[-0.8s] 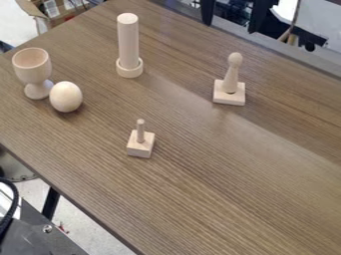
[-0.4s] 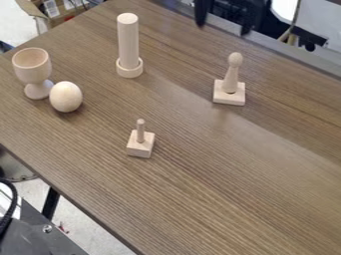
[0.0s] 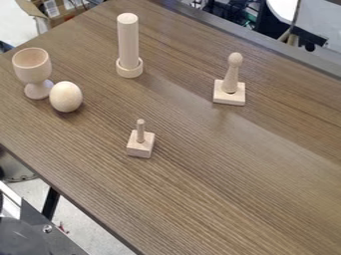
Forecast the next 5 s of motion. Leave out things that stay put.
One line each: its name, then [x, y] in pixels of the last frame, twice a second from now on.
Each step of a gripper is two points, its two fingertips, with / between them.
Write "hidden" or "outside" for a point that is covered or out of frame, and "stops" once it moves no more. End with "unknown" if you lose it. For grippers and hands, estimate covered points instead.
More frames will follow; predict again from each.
tall wooden cylinder: [128, 42] [128, 42] [128, 42] [128, 42] [128, 42] [129, 42] [129, 42] [135, 35] [145, 23] [156, 12] [159, 20]
black robot gripper: outside outside outside outside [108, 17]/[150, 19] [113, 27]/[147, 28] [116, 32]/[142, 33] outside outside outside outside

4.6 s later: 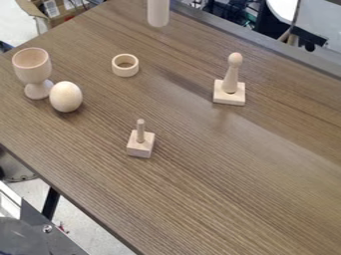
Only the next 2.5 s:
tall wooden cylinder: [158, 10] [160, 23] [161, 36] [162, 46] [162, 54] [163, 59]
black robot gripper: outside outside [149, 29]/[176, 31] [149, 34]/[177, 35] [149, 42]/[177, 43] [142, 43]/[183, 45]

